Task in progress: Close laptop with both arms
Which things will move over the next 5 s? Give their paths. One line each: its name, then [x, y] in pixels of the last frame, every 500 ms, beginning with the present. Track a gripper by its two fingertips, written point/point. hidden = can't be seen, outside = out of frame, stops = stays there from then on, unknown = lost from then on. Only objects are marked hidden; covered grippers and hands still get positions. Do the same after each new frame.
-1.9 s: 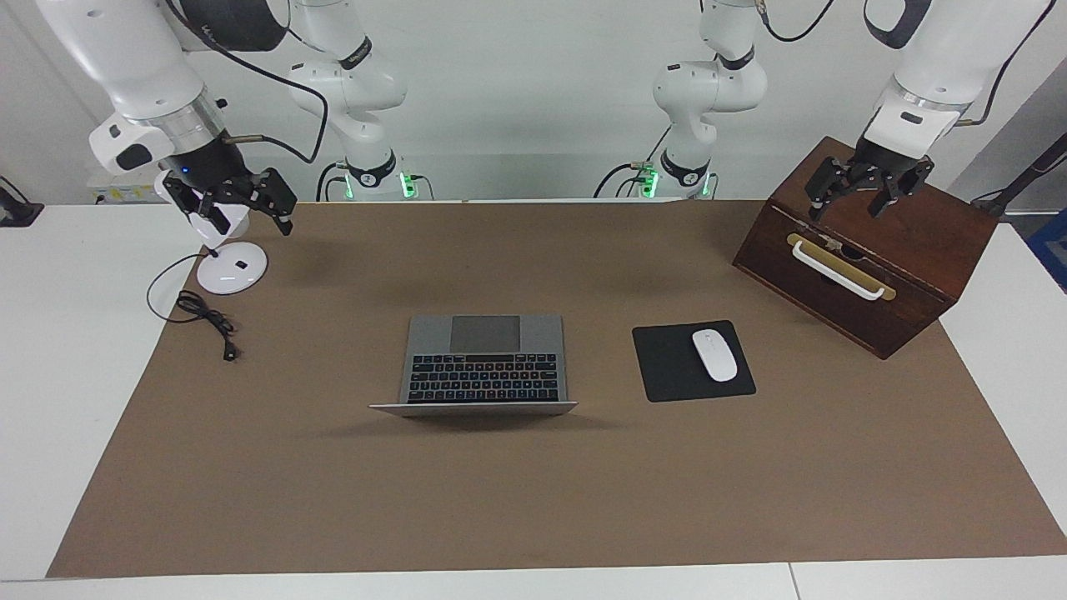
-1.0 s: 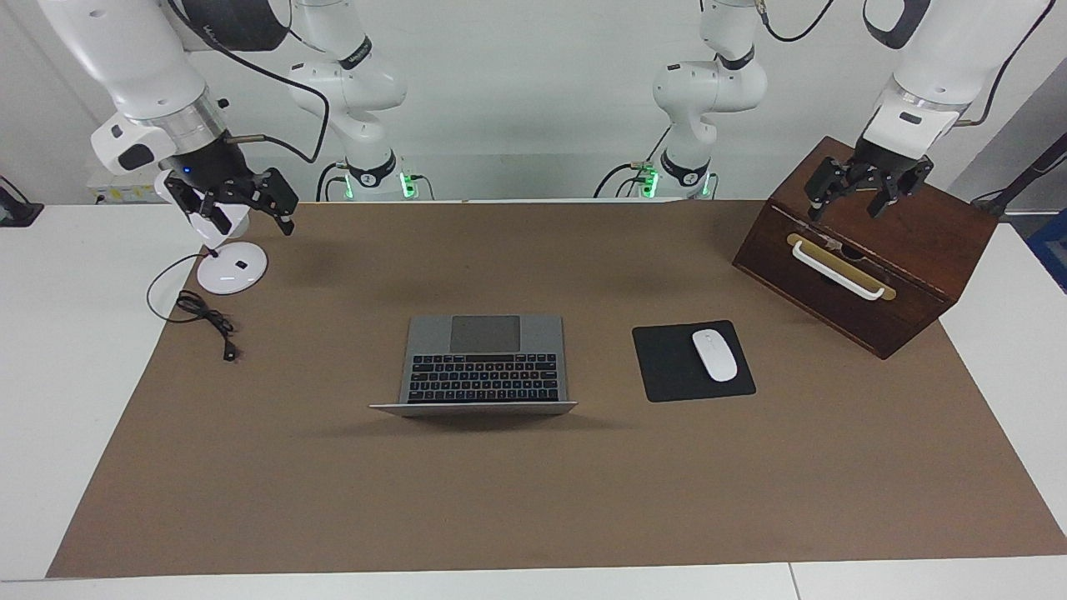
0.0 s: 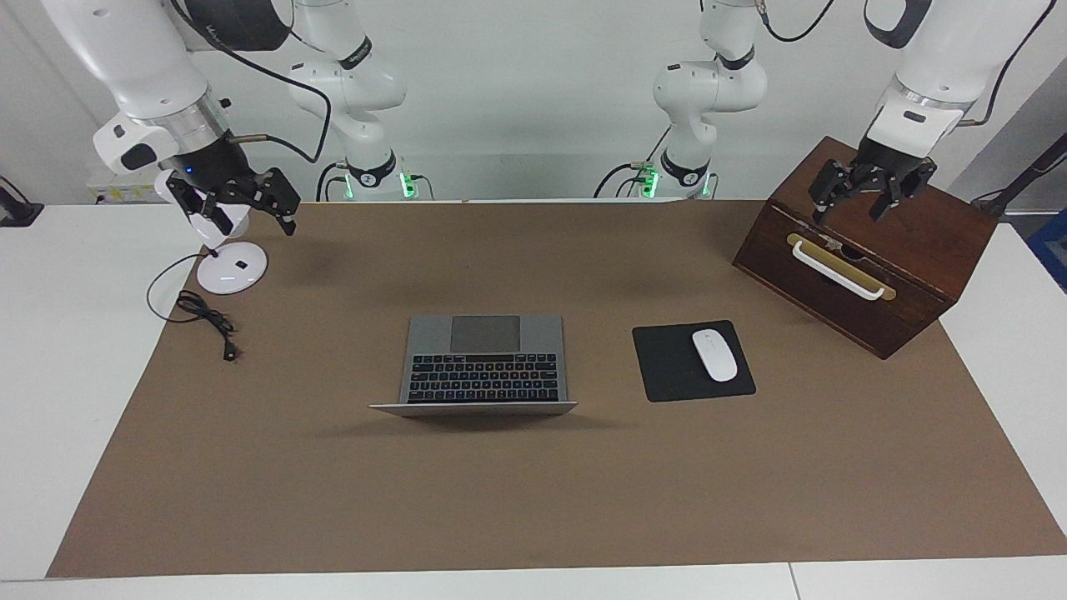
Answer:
robot's left gripper: [821, 218]/[874, 214] [842, 223]/[847, 223] [851, 230]/[852, 230] [838, 234]/[838, 234] [777, 262]/[778, 262] [710, 268]/[710, 268] [640, 272]/[641, 272] [589, 287]/[589, 287] [572, 302]/[572, 302] [564, 320]/[565, 320] [563, 325]/[564, 325]
robot's right gripper: [230, 231]/[288, 231] [228, 232]/[286, 233] [232, 233]/[291, 232] [246, 241]/[307, 234] [280, 258]/[323, 252] [309, 276]/[309, 276] [322, 308]/[323, 308] [334, 356]/[334, 356] [354, 392]/[354, 392] [384, 419]/[385, 419] [394, 437]/[395, 437]

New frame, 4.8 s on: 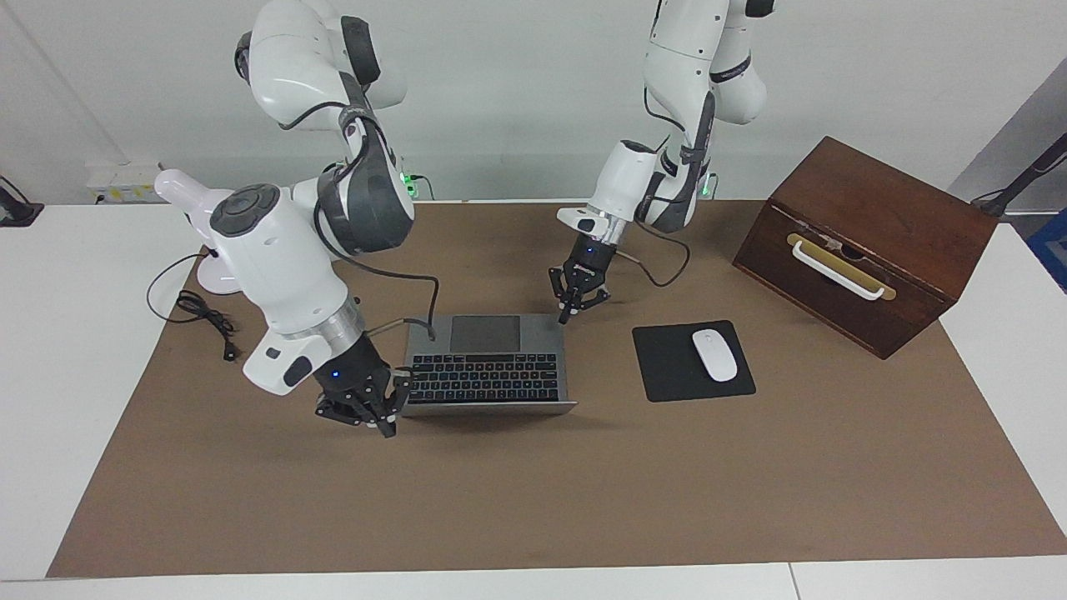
robot's right gripper: [388, 432]/[389, 431] [413, 448]/[414, 448] [426, 452]/[427, 452] [448, 442]/[448, 442] [450, 432]/[450, 432] [462, 417]/[462, 416] [463, 396]/[464, 396] [465, 377]/[465, 376] [464, 365]/[465, 365] [462, 353]/[462, 353] [462, 351]/[462, 351]

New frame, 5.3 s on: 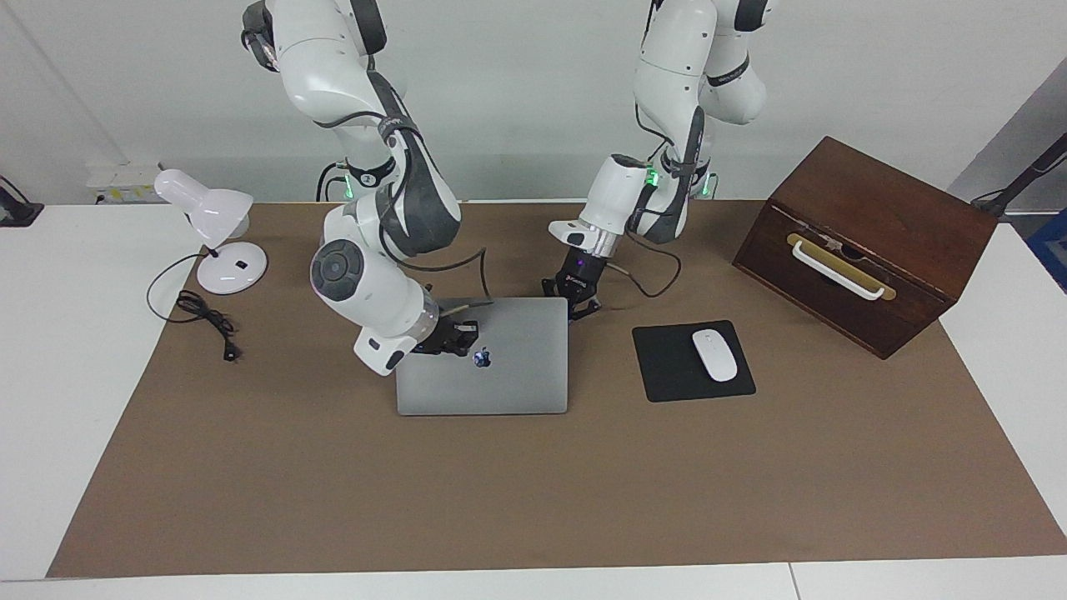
robot's right gripper: [461, 352]/[461, 352] [461, 354]/[461, 354] [464, 355]/[464, 355] [467, 357]/[467, 357] [469, 356]/[469, 356] [473, 354]/[473, 354] [484, 348]/[485, 348] [484, 348]/[485, 348] [476, 343]/[477, 343] [430, 309]/[438, 308] [355, 272]/[405, 268]

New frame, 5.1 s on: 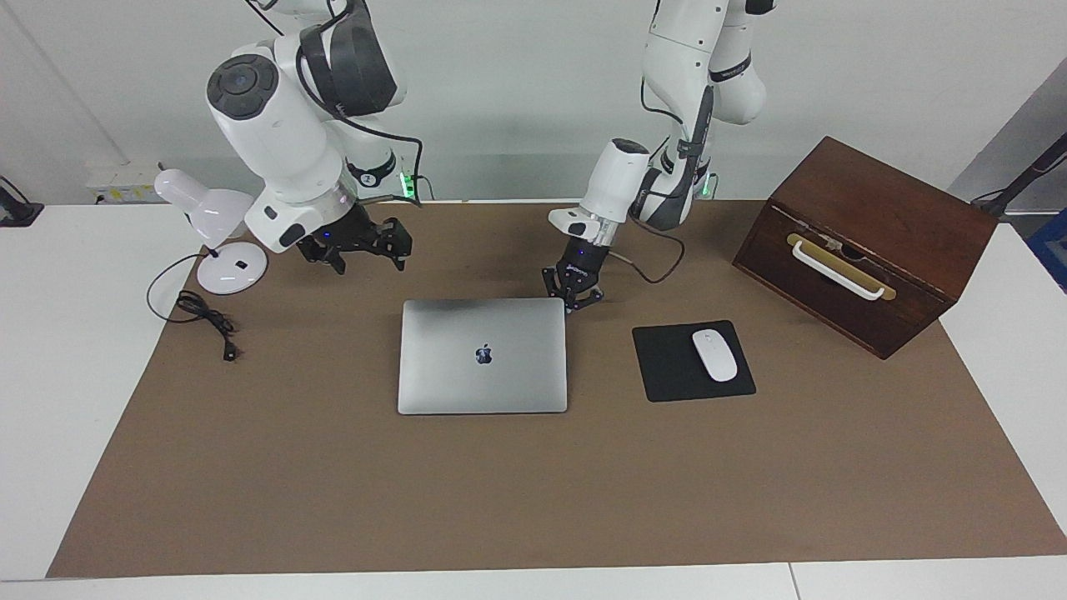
robot's left gripper: [557, 322]/[557, 323] [558, 294]/[559, 294] [574, 257]/[574, 258] [608, 239]/[608, 239] [648, 235]/[649, 236] [677, 226]/[712, 239] [698, 220]/[747, 236] [733, 220]/[785, 233] [764, 219]/[817, 229] [782, 219]/[837, 227] [793, 213]/[849, 221]
robot's right gripper: [345, 270]/[400, 266] [332, 272]/[386, 271] [318, 277]/[372, 277] [309, 261]/[365, 260] [291, 248]/[349, 251] [291, 245]/[348, 248] [273, 247]/[329, 252] [254, 253]/[309, 259] [232, 252]/[283, 259] stops

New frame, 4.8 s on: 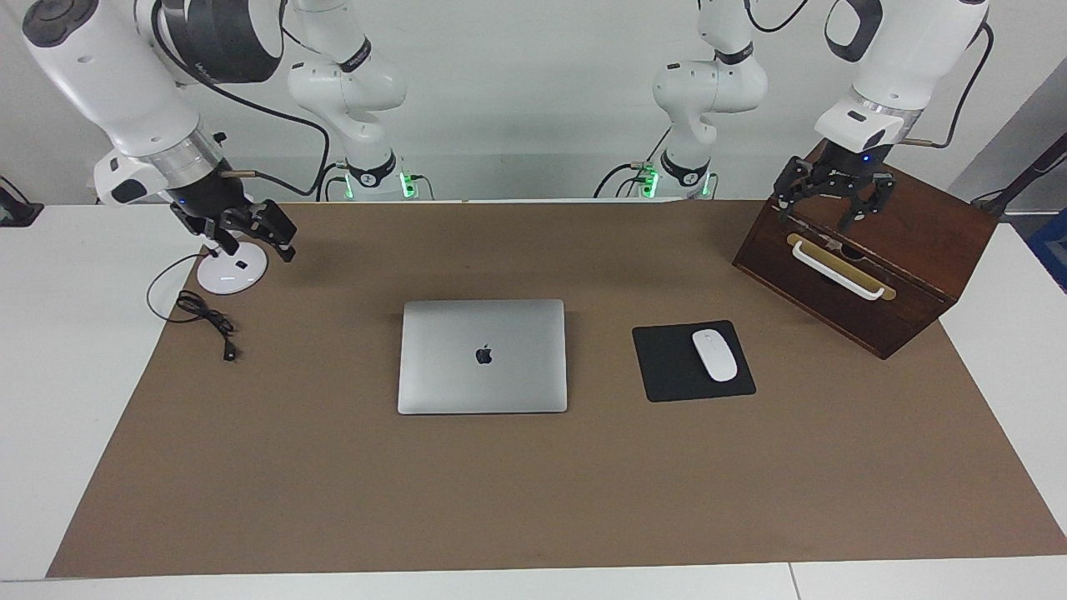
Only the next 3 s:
robot's left gripper: [786, 217]/[842, 225] [804, 212]/[861, 219] [807, 212]/[864, 216] [813, 213]/[869, 215] [820, 212]/[877, 213] [819, 229]/[876, 230] [819, 234]/[876, 235]

